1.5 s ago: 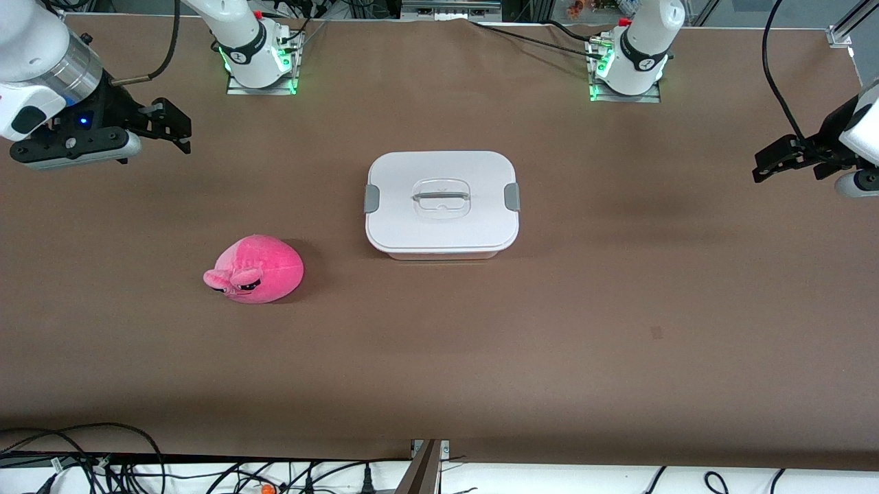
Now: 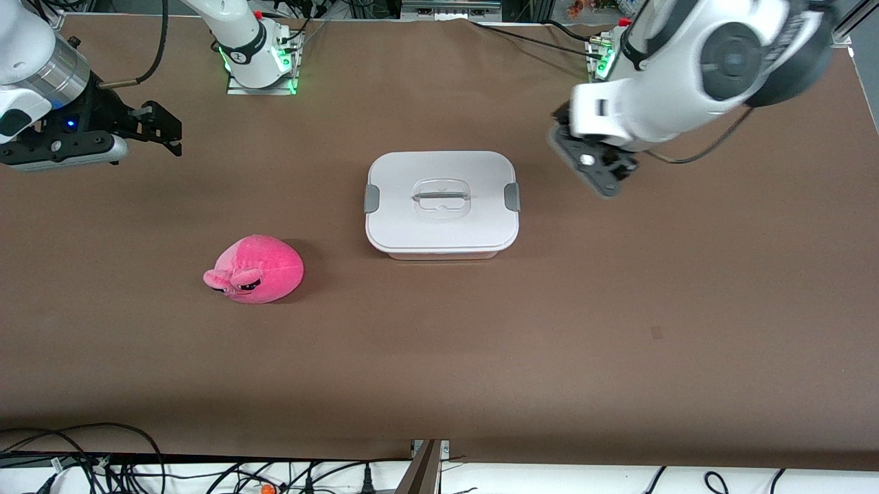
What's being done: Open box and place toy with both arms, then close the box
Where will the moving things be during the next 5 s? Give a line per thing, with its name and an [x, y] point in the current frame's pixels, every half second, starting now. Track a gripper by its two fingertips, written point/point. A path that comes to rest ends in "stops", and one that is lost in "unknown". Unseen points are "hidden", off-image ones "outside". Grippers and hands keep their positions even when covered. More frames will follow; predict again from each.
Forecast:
white box lid with handle: [441, 202] [441, 202] [441, 202] [441, 202] [442, 195] [514, 179] [631, 200] [662, 200] [661, 208] [662, 204] [662, 200]
pink plush toy: [255, 269] [255, 269] [255, 269] [255, 269] [255, 269] [255, 269] [255, 269] [260, 269] [260, 269] [286, 245] [349, 207]
robot's left gripper: [555, 134]/[587, 171] [465, 160]/[485, 198] [445, 181]/[457, 215] [441, 187]/[444, 201] [441, 183]/[441, 186] [506, 158]/[507, 161] [630, 187]/[630, 191] [663, 195]/[663, 199] [663, 204]/[663, 207] [663, 200]/[663, 203] [663, 197]/[663, 200]
robot's right gripper: [119, 159]/[177, 152] [121, 160]/[179, 152] [123, 165]/[180, 157] [136, 179]/[190, 172] [182, 231]/[228, 225] [179, 233]/[224, 227] [206, 258]/[247, 254] [231, 268]/[249, 266] [237, 269]/[240, 268] [254, 247]/[257, 246] [343, 192]/[345, 190]

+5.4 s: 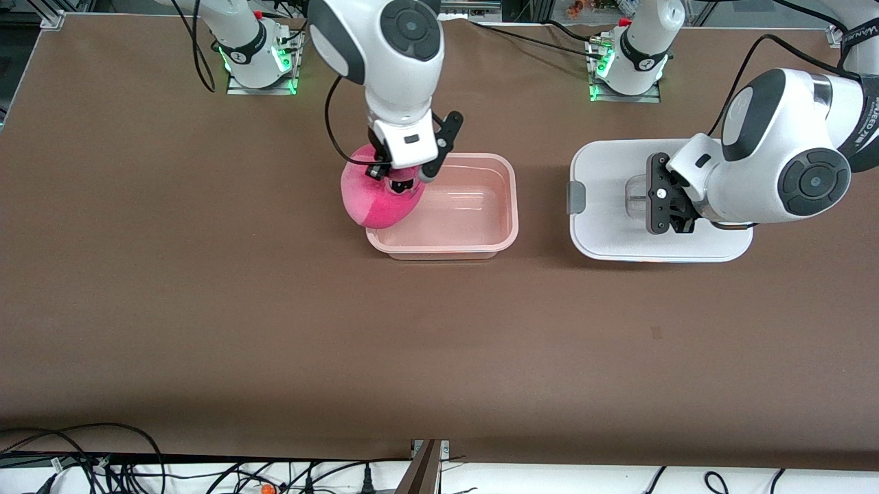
white box lid with handle: [661, 200] [660, 200] [659, 199] [659, 199] [659, 199] [655, 199] [607, 198] [490, 189] [458, 205] [451, 206] [446, 205]
pink plush toy: [382, 187] [394, 193] [405, 199] [421, 209] [437, 214] [445, 213] [446, 213] [446, 213] hidden hidden hidden
robot's left gripper: [663, 196]/[663, 200] [663, 196]/[663, 200] [662, 196]/[662, 200] [662, 196]/[662, 199] [662, 196]/[662, 199] [660, 196]/[660, 199] [613, 194]/[612, 197] [486, 179]/[486, 182] [456, 199]/[456, 203] [447, 194]/[447, 197] [443, 199]/[443, 202]
robot's right gripper: [383, 172]/[384, 170] [408, 181]/[409, 178] [412, 186]/[413, 183] [426, 199]/[427, 195] [450, 218]/[463, 194] [444, 217]/[467, 189] [302, 228]/[349, 203] [180, 154]/[238, 137] [90, 126]/[145, 119] [84, 134]/[141, 129] [84, 148]/[142, 145]

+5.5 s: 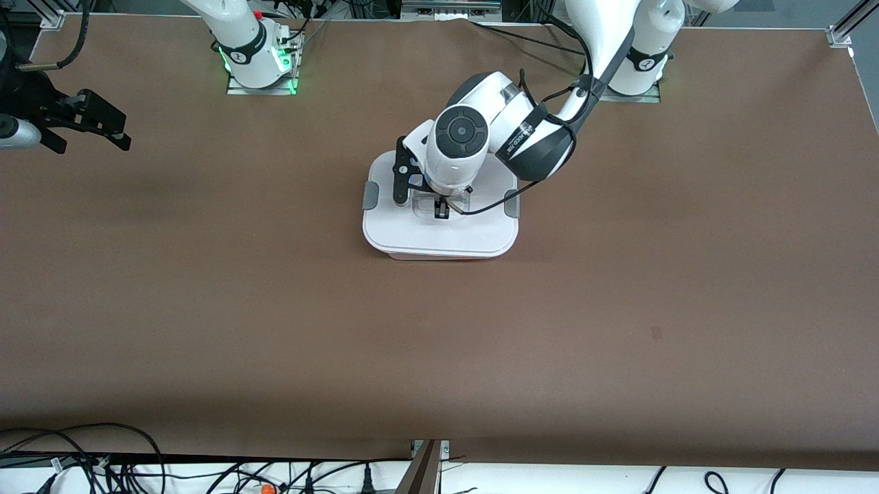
robot's left gripper: [441, 195]/[440, 198] [441, 194]/[441, 197] [442, 193]/[442, 196] [442, 191]/[442, 194] [442, 192]/[442, 195] [442, 191]/[442, 194] [442, 191]/[442, 194] [441, 192]/[442, 195] [441, 193]/[441, 196] [440, 182]/[441, 203] [486, 150]/[497, 195]
robot's right gripper: [67, 149]/[126, 146] [71, 155]/[129, 153] [68, 161]/[127, 159] [68, 161]/[127, 160] [71, 166]/[131, 164] [83, 167]/[143, 163] stops

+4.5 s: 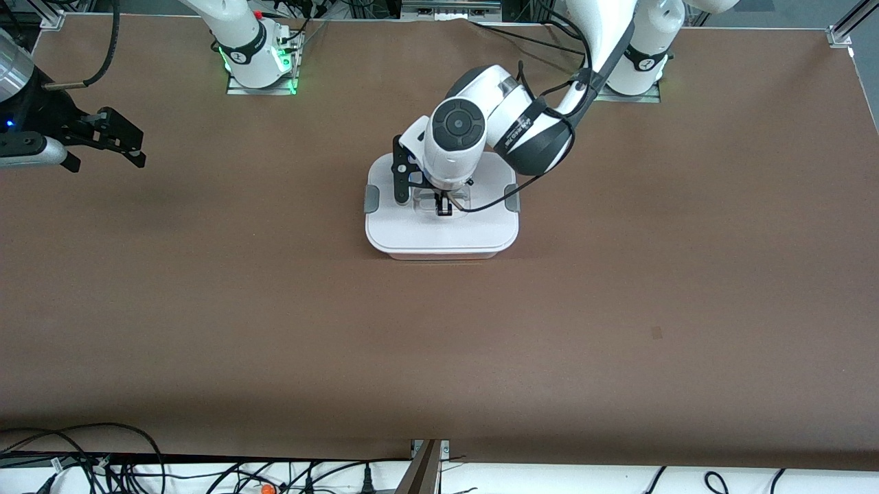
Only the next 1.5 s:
robot's left gripper: [440, 180]/[441, 203] [496, 150]/[509, 195] [667, 180]/[706, 219] [741, 199]/[798, 213]

